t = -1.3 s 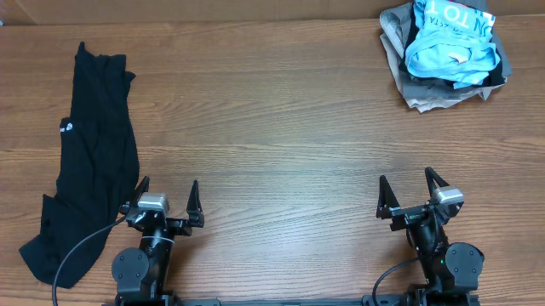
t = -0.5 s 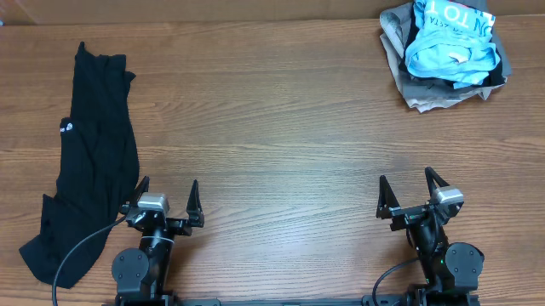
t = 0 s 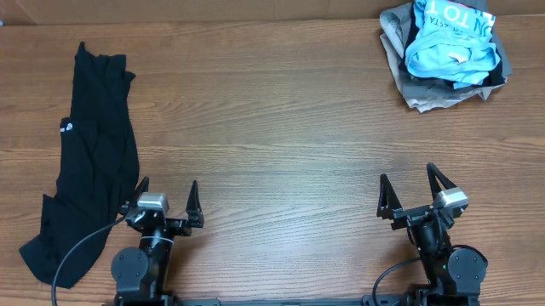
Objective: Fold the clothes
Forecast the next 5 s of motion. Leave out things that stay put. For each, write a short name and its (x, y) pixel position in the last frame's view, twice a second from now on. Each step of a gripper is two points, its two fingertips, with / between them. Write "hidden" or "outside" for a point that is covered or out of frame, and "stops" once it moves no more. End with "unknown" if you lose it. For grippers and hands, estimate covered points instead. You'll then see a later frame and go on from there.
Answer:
black t-shirt: (90, 165) (90, 165) (90, 165) (90, 165) (90, 165) (90, 165) (119, 156) (200, 137) (276, 115) (306, 92) (308, 92)
robot's left gripper: (148, 178)/(193, 181) (132, 159)/(180, 158) (125, 121)/(175, 124) (105, 138)/(137, 130) (105, 149)/(126, 143) (110, 141)/(120, 137) (125, 117)/(126, 117) (245, 87)/(245, 87) (288, 32)/(289, 32) outside outside
robot's right gripper: (383, 175)/(427, 165) (391, 162)/(438, 150) (372, 126)/(409, 122) (351, 129)/(379, 127) (353, 132)/(376, 130) (353, 132)/(377, 131) (354, 130)/(377, 129) (362, 130)/(385, 130) (360, 133)/(381, 134) (352, 129)/(374, 130) (353, 132)/(355, 133)

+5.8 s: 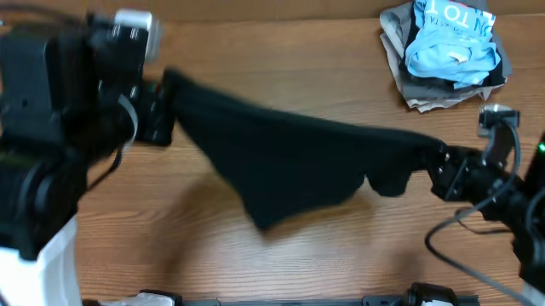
black t-shirt: (294, 155) (286, 156) (279, 155) (278, 147) (278, 140) stops
robot's left gripper: (166, 92)/(166, 92) (162, 125)/(163, 125) (172, 106)/(172, 106) (153, 75)/(198, 75) (146, 102)/(196, 101) (156, 118)/(203, 117) (179, 158)/(214, 157) (187, 161)/(207, 160) (198, 157)/(199, 157) (198, 157)/(199, 157) (196, 147)/(196, 147)
robot's right gripper: (421, 150)/(421, 150) (410, 150)/(410, 150) (355, 125)/(355, 125) (347, 97)/(372, 100) (363, 118)/(392, 120) (363, 134)/(392, 138) (357, 153)/(379, 156) (357, 155)/(375, 157) (360, 154)/(369, 155) (344, 157)/(357, 159) (352, 156)/(352, 156)

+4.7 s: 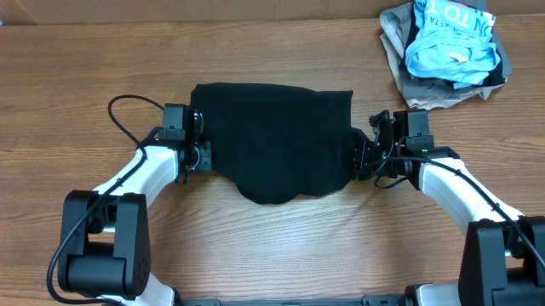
black t-shirt: (278, 140) (281, 138) (281, 107) (270, 147) (261, 170) (264, 101) (266, 83) (266, 83) (267, 87) (269, 92) (271, 95)
robot's left gripper: (198, 157)/(199, 157) (189, 115)/(189, 115) (150, 55)/(150, 55) (85, 84)/(86, 84) (63, 91)/(63, 91) outside outside (164, 72)/(165, 72) (179, 126)/(179, 126) (181, 121)/(181, 121) (157, 105)/(197, 107)
robot's right gripper: (347, 157)/(355, 159) (361, 131)/(361, 131) (445, 91)/(445, 91) (498, 131)/(498, 131) (486, 125)/(486, 125) (403, 5)/(403, 5) outside (363, 61)/(363, 61) (371, 120)/(371, 120) (365, 115)/(365, 115) (342, 108)/(363, 112)

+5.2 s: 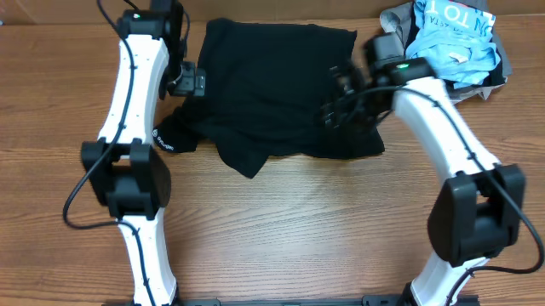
black t-shirt: (271, 95) (271, 95) (271, 95) (271, 95) (270, 97) (267, 107) (266, 113) (266, 116) (266, 116) (285, 121) (311, 131)
robot's left gripper: (153, 92)/(195, 93) (128, 59)/(179, 57) (171, 78)/(217, 87) (246, 135)/(273, 162) (255, 159)/(262, 169) (246, 192)/(246, 192) (240, 187)/(268, 205) (225, 108)/(260, 122) (220, 100)/(256, 113) (214, 84)/(251, 97) (216, 53)/(253, 67)
robot's right gripper: (311, 124)/(332, 124) (255, 153)/(274, 141) (289, 126)/(317, 120) (358, 109)/(384, 118) (357, 110)/(383, 118) (357, 110)/(383, 118) (356, 120)/(382, 129) (331, 157)/(355, 162) (347, 162)/(359, 166) (397, 181)/(397, 181) (410, 172)/(436, 197)

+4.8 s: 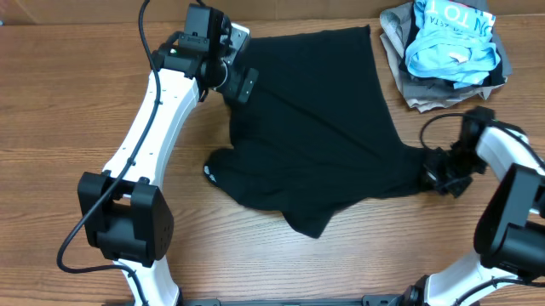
black t-shirt: (311, 131) (311, 131) (311, 131) (301, 130) (253, 126) (233, 124) (233, 124) (233, 124) (234, 125) (245, 126) (263, 124)
robot's left gripper: (214, 65)/(251, 79) (215, 58)/(249, 68) (213, 65)/(245, 72) (222, 67)/(234, 68) (147, 90)/(148, 90) (105, 135)/(134, 124) (74, 83)/(116, 67) (76, 57)/(124, 42) (92, 52)/(140, 39) (93, 53)/(141, 41) (113, 87)/(156, 76)
robot's right gripper: (420, 183)/(430, 192) (402, 165)/(428, 188) (388, 160)/(414, 178) (389, 157)/(414, 173) (382, 125)/(411, 138) (324, 132)/(354, 136) (278, 171)/(308, 167) (291, 190)/(299, 189) (298, 195)/(299, 195) (340, 185)/(341, 185) (390, 135)/(393, 136)

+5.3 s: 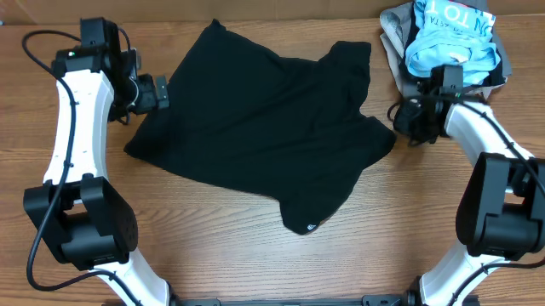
black t-shirt: (268, 122) (268, 122) (268, 122) (265, 121) (248, 122) (224, 123) (217, 125) stops
robot's left gripper: (126, 114)/(167, 103) (142, 58)/(180, 66) (209, 75)/(235, 96) (201, 79)/(230, 94) (160, 88)/(192, 88) (125, 104)/(156, 95) (115, 122)/(151, 110) (94, 98)/(143, 87) (102, 177)/(146, 153) (102, 206)/(136, 174) (87, 231)/(110, 195)
robot's right gripper: (396, 126)/(401, 128) (395, 98)/(419, 109) (393, 101)/(419, 112) (392, 101)/(419, 113) (392, 101)/(419, 113) (392, 95)/(421, 107) (405, 88)/(445, 103) (408, 115)/(445, 124) (340, 151)/(379, 155) (311, 179)/(347, 184) (310, 179)/(345, 185)

